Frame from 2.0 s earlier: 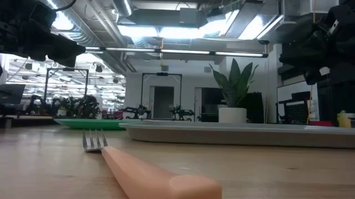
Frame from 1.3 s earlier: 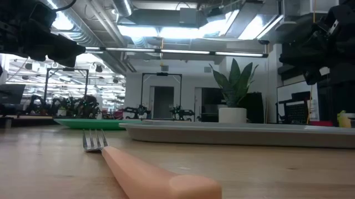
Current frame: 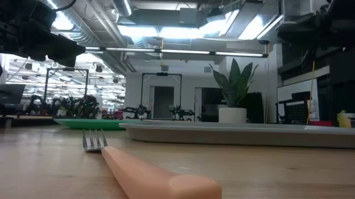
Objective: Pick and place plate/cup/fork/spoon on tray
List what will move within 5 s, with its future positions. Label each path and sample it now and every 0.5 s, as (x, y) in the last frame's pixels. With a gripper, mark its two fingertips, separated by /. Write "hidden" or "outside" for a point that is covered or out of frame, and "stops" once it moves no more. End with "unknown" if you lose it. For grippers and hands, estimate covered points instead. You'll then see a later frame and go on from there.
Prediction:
dark plastic cup: hidden hidden hidden hidden hidden hidden hidden hidden hidden (186, 69) (174, 97)
robot's left gripper: (83, 49)/(76, 45) (83, 49)/(76, 45) outside outside outside outside outside (8, 97)/(6, 96) (133, 30)/(133, 30) (184, 73)/(184, 73) (171, 99)/(171, 99)
robot's right gripper: (280, 31)/(279, 34) (280, 36)/(279, 39) (279, 49)/(278, 52) (279, 51)/(278, 54) (279, 55)/(278, 58) (279, 60)/(279, 63) stops

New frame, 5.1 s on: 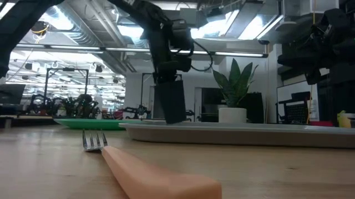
robot's left gripper: (171, 103)/(171, 103) (171, 104)/(171, 104) (172, 100)/(172, 100) (161, 82)/(162, 82) (88, 79)/(87, 79) (41, 72)/(40, 72) (55, 72)/(54, 72) (71, 73)/(70, 72) (82, 72)/(81, 71) (84, 71)/(81, 70) (77, 75)/(75, 74)

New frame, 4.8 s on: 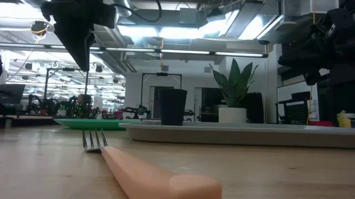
green plate: (100, 124) (100, 124) (100, 124) (100, 124) (100, 124) (100, 124) (101, 124) (98, 94) (140, 42) (223, 24) (249, 53)
robot's left gripper: (87, 70)/(85, 69) (56, 83)/(50, 82) (59, 105)/(53, 109) (73, 107)/(68, 112) (77, 110)/(72, 115) (87, 121)/(82, 127) (94, 124)/(91, 130) (89, 97)/(89, 97) (126, 13)/(126, 13) (225, 0)/(225, 0) (225, 38)/(225, 38)
robot's right gripper: (281, 61)/(280, 64) (281, 61)/(280, 64) (281, 61)/(280, 64) (281, 61)/(280, 64) (281, 61)/(280, 64) (281, 61)/(280, 63) (281, 61)/(280, 64) (281, 61)/(280, 63) (281, 61)/(280, 63) (281, 61)/(280, 64) (291, 40)/(289, 44)

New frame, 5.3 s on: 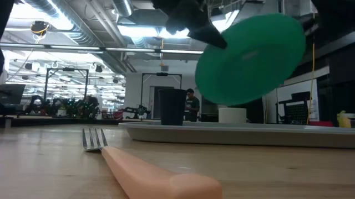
green plate: (250, 60) (250, 86) (248, 102) (240, 106) (236, 112) (235, 118) (235, 124) stops
robot's left gripper: (226, 47)/(226, 47) (223, 89)/(223, 90) (222, 86)/(221, 88) (211, 94)/(210, 96) (206, 97)/(205, 100) (205, 98)/(204, 102) (161, 80)/(156, 83) (114, 58)/(107, 54) (65, 56)/(54, 53) (16, 40)/outside (77, 1)/outside
robot's right gripper: outside outside/(313, 1) outside/(313, 4) outside/(313, 4) outside/(312, 4) (315, 6)/(310, 11) (315, 8)/(310, 12) (313, 10)/(308, 15) (306, 15)/(302, 20) (302, 18)/(298, 23) (301, 20)/(298, 24)

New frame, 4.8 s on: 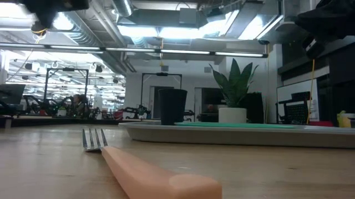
fork with peach handle: (149, 174) (149, 174) (149, 174) (149, 174) (149, 174) (248, 164) (269, 159) (268, 155) (267, 151) stops
robot's left gripper: (47, 26)/(33, 13) outside (26, 51)/(8, 39) (3, 51)/(2, 51) (81, 153)/(81, 153) (182, 158)/(182, 158) (198, 101)/(198, 101) outside outside outside (161, 133)/(161, 133)
robot's right gripper: (302, 18)/(298, 23) (304, 11)/(299, 17) outside outside outside outside outside outside outside outside outside

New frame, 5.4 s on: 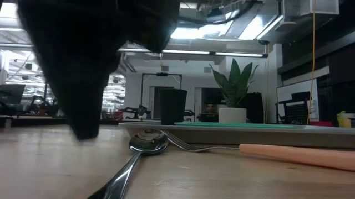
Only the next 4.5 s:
metal spoon: (130, 164) (174, 164) (221, 157) (231, 154) stops
robot's left gripper: (89, 147)/(89, 147) (112, 182)/(112, 182) (241, 150)/(241, 150) (230, 65)/(230, 65) (76, 52)/(75, 52) (73, 49)/(72, 49) (90, 42)/(89, 41) (85, 57)/(83, 56) (79, 72)/(78, 71) (79, 72)/(78, 71)

